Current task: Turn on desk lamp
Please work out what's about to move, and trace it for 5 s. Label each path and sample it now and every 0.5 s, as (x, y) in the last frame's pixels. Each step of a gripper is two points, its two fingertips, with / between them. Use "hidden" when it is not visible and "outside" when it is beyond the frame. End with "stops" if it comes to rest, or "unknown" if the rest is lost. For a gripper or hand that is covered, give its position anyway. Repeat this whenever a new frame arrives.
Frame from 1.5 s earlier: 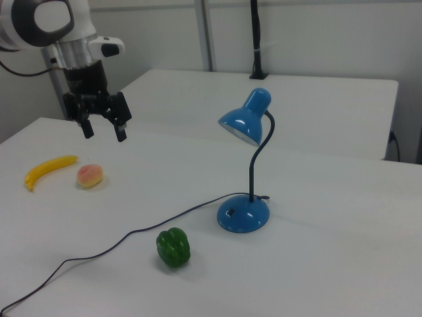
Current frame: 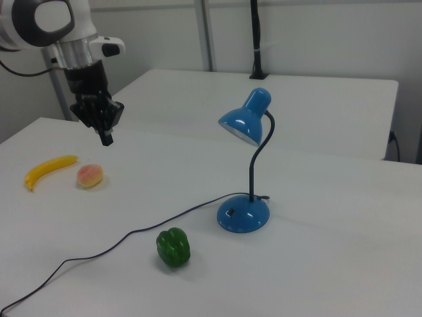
gripper: (110, 144)/(109, 144) (113, 145)/(112, 145) (145, 168)/(145, 168) (178, 199)/(178, 198) (205, 210)/(205, 210) (216, 217)/(216, 217) (227, 212)/(227, 212) (233, 208)/(233, 208) stops

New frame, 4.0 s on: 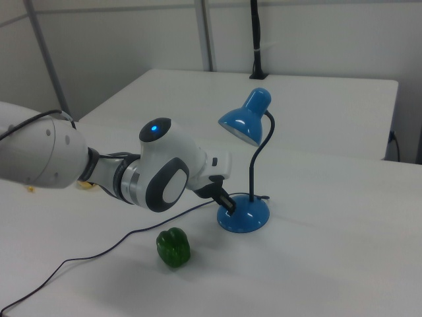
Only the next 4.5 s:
gripper: (233, 209)/(233, 209) (234, 208)/(234, 208) (234, 209)/(234, 208) (235, 208)/(235, 208) (235, 208)/(235, 208) (228, 210)/(228, 210) (184, 200)/(184, 200) (143, 172)/(143, 172) (128, 151)/(123, 151) (134, 145)/(106, 143)

